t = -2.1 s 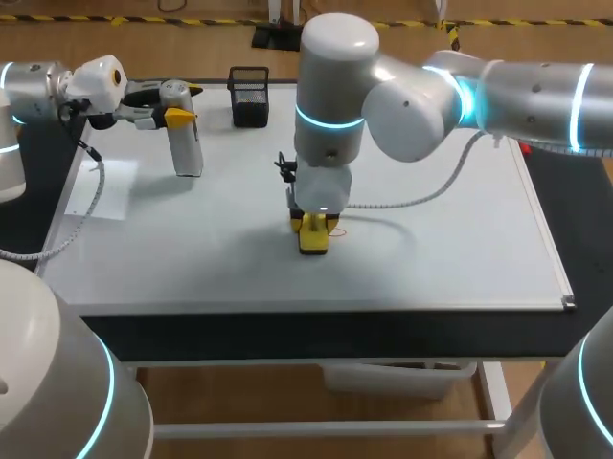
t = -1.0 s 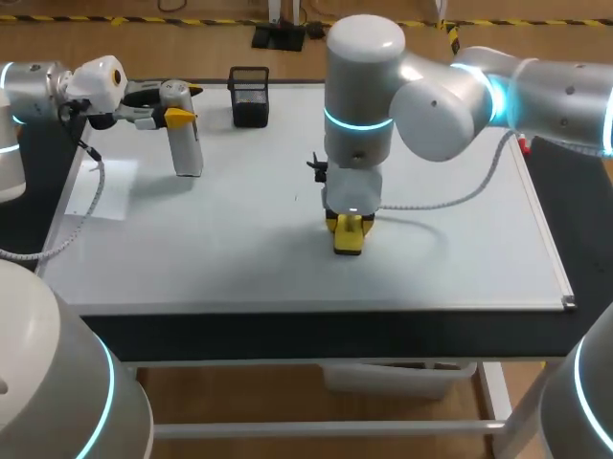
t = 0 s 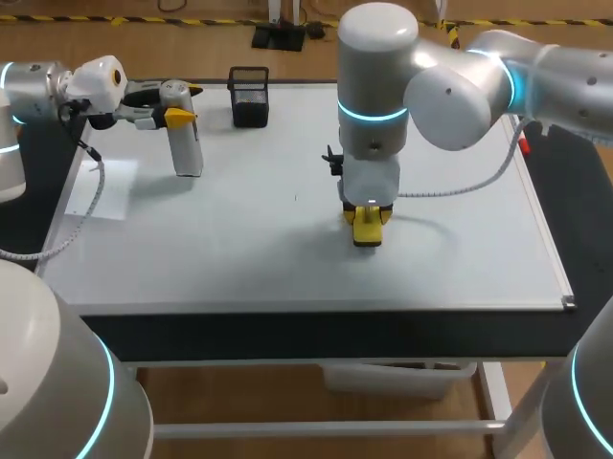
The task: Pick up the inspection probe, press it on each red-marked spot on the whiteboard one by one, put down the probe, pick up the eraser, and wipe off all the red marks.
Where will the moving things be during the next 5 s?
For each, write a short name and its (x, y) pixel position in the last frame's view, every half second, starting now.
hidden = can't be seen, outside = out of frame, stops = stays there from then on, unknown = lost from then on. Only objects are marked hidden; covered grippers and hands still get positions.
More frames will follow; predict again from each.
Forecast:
yellow whiteboard eraser: (367, 219) (368, 211) (380, 184) (394, 153) (405, 130) (409, 113) (401, 108) (396, 108) (393, 111) stops
robot's right gripper: (369, 219) (369, 220) (383, 184) (402, 146) (415, 123) (413, 112) (404, 106) (398, 109) (395, 109) (394, 111) (397, 104)

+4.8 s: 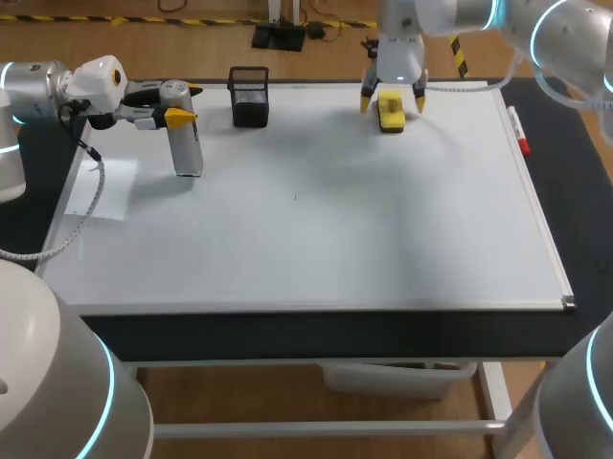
gray inspection probe: (182, 129) (182, 129) (182, 129) (182, 129) (182, 128) (183, 124) (185, 111) (205, 62) (231, 31) (238, 32) (245, 33)
robot's left gripper: (192, 100) (192, 100) (192, 100) (192, 100) (192, 100) (192, 100) (195, 82) (215, 31) outside outside (257, 2)
robot's right gripper: (394, 109) (409, 96) (438, 92) (456, 81) (469, 61) stops

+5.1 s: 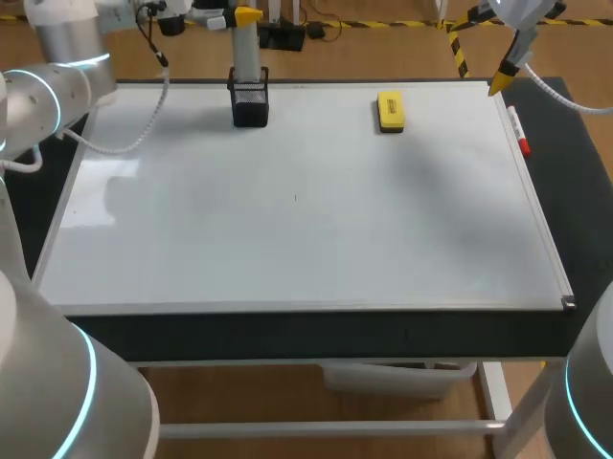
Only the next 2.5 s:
gray inspection probe: (245, 33) (244, 39) (246, 51) (247, 61) (247, 67) (247, 72)
robot's left gripper: (257, 2) (254, 5) (258, 18) (259, 30) (259, 37) (259, 42)

